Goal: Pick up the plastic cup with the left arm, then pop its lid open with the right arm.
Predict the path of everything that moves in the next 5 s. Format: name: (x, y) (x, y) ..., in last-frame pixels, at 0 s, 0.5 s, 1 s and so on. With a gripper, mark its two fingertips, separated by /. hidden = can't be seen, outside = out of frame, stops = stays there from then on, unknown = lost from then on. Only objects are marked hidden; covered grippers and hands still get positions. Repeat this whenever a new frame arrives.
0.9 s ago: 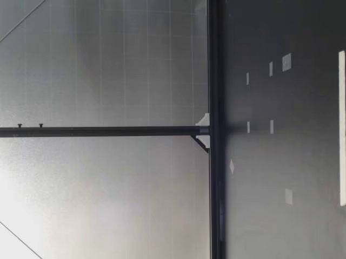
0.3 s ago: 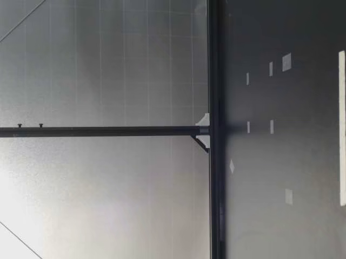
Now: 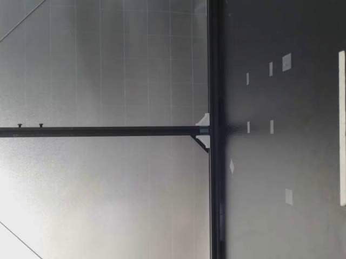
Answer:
translucent plastic cup: hidden hidden hidden hidden hidden hidden hidden hidden hidden (233, 140) (100, 165)
clear plastic lid: hidden hidden hidden hidden hidden hidden hidden hidden hidden (223, 130) (81, 160)
left gripper: outside (323, 188)/(342, 202) outside outside outside outside outside outside outside (226, 154)/(239, 150) (97, 177)/(109, 173)
right gripper: outside (253, 19)/(258, 5) (321, 56)/(328, 45) outside outside outside outside outside outside (338, 39)/(345, 28) outside

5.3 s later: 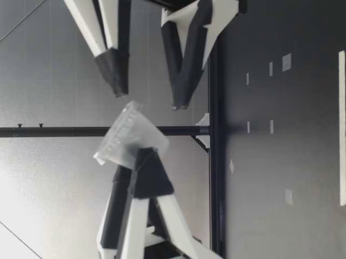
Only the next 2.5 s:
translucent plastic cup: (134, 138) (146, 131) (162, 124) (188, 120) (203, 117) (204, 117)
clear plastic lid: (117, 133) (236, 106) (331, 85) stops
left gripper: (131, 153)/(147, 149) (146, 139)/(161, 136) (163, 128)/(177, 126) (188, 124)/(202, 124) (203, 122)/(218, 123) (204, 122)/(218, 123)
right gripper: (122, 96)/(180, 108) (55, 47)/(106, 73) (16, 8)/(57, 44) (89, 8)/(105, 41) (134, 9)/(135, 39) (136, 9)/(137, 39)

